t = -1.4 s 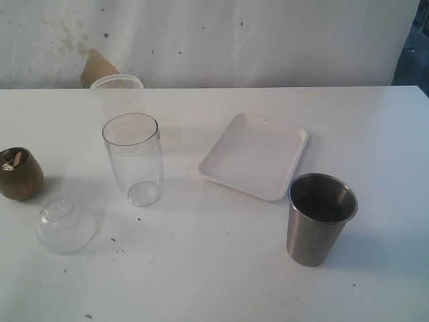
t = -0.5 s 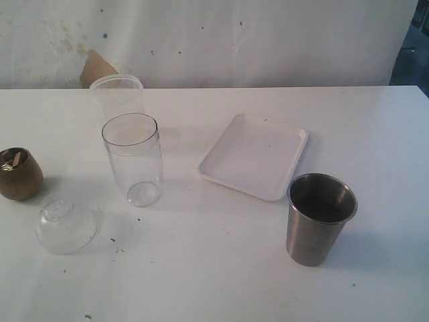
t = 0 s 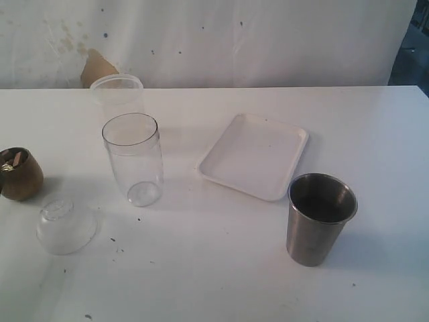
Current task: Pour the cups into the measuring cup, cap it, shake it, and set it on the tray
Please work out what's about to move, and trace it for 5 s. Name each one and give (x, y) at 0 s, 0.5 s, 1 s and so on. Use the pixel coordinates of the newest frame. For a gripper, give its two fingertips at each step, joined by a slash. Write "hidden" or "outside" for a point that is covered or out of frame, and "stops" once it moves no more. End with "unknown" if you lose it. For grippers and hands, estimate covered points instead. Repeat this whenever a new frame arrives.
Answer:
brown wooden cup: (19, 174) (19, 174) (19, 174) (19, 174) (16, 174) (20, 158) (51, 111) (87, 91) (104, 84) (110, 71) (115, 66)
clear measuring cup: (134, 158) (134, 158) (134, 158) (134, 158) (134, 158) (134, 158) (134, 158) (137, 159) (137, 166) (142, 167) (145, 168)
brown cubes and gold coins: (11, 163) (11, 163) (11, 163) (11, 163) (8, 163) (12, 148) (47, 101) (87, 82) (107, 76) (114, 68) (120, 66)
robot's left gripper: outside/(7, 179) outside/(37, 176) (2, 182)/(54, 176) (4, 172)/(55, 167) (8, 179)/(57, 174) (26, 170)/(65, 171) (48, 106)/(86, 116) (94, 79)/(130, 98) (104, 68)/(136, 99) (108, 43)/(137, 86) (123, 37)/(143, 89)

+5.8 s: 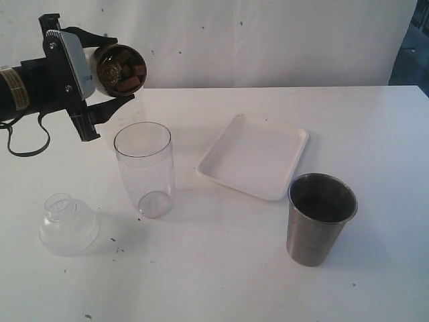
brown wooden cup: (118, 70) (122, 71) (127, 82) (130, 90) (129, 93) (129, 92) (131, 89) (115, 89) (70, 91) (25, 93) (45, 126)
brown cubes and gold coins: (123, 70) (127, 77) (134, 92) (143, 134) (153, 192) (152, 199) stops
robot's left gripper: (123, 40)/(141, 92) (129, 33)/(143, 88) (140, 56)/(147, 106) (149, 55)/(146, 99) (149, 59)/(143, 99) (152, 61)/(142, 96) (156, 55)/(147, 88) (155, 56)/(146, 89) (107, 36)/(143, 61) (28, 100)/(69, 103) (59, 142)/(94, 148)

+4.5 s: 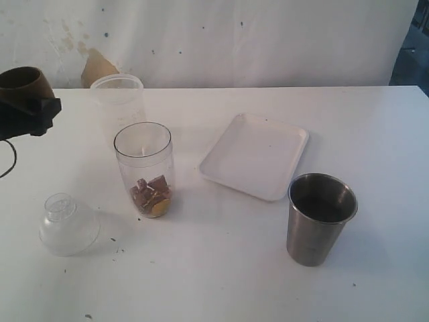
brown wooden cup: (25, 93) (45, 126) (64, 159) (65, 159) (66, 159) (66, 159) (66, 159) (66, 159) (66, 159) (66, 159) hidden
clear domed lid: (69, 226) (69, 226) (69, 226) (69, 226) (69, 226) (69, 226) (69, 226) (78, 242) (130, 254) (190, 255) (214, 254)
robot's left gripper: (28, 100)/(69, 103) (59, 142)/(94, 148) (54, 140)/(96, 146) (50, 127)/(93, 134) (17, 62)/(23, 62) outside (29, 218)/(66, 221) (64, 206)/(92, 209) (136, 250)/(161, 265) (187, 214)/(221, 230) (183, 215)/(215, 232)

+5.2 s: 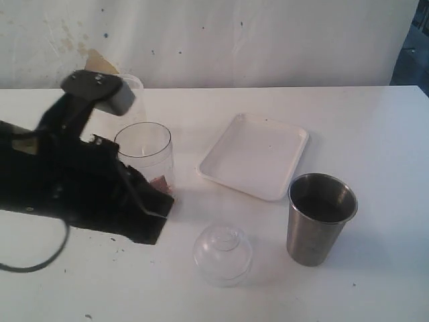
robot's left gripper: (176, 211)/(184, 217) (8, 200)/(8, 200) outside outside outside outside stops
robot's right gripper: outside outside outside outside outside outside outside outside outside (414, 173)/outside (303, 231)/(360, 193)

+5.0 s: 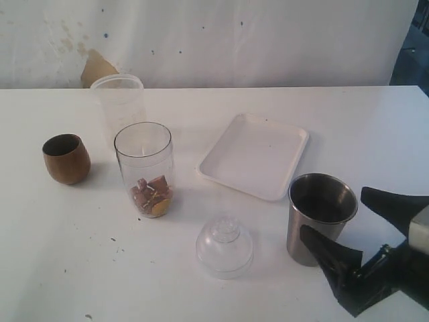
stainless steel cup: (320, 218) (320, 218) (320, 218) (320, 218) (320, 218) (319, 217) (301, 194) (258, 143) (215, 93) (197, 89) (182, 85)
robot's right gripper: (303, 231)/(360, 193) (315, 222)/(375, 190) (307, 231)/(366, 198) (296, 234)/(350, 205) (282, 227)/(332, 200) (276, 224)/(324, 198) (280, 224)/(315, 202) (251, 147)/(283, 131) (188, 100)/(221, 81) (167, 100)/(199, 80) (158, 98)/(187, 74)

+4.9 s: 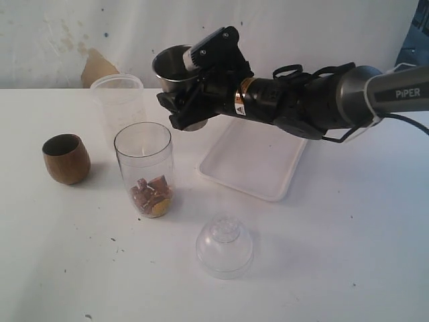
stainless steel cup: (184, 86) (177, 84) (173, 82) (172, 81) (171, 82) (171, 82) (170, 82) (170, 82) (168, 78) (166, 75) (164, 73)
robot's right gripper: (160, 97)/(190, 74) (157, 103)/(184, 72) (157, 105)/(178, 67) (157, 106)/(175, 65) (160, 107)/(173, 63) (160, 106)/(170, 61) (160, 106)/(168, 60) (162, 106)/(167, 60) (164, 106)/(163, 59) (159, 92)/(157, 44) (159, 89)/(155, 41)

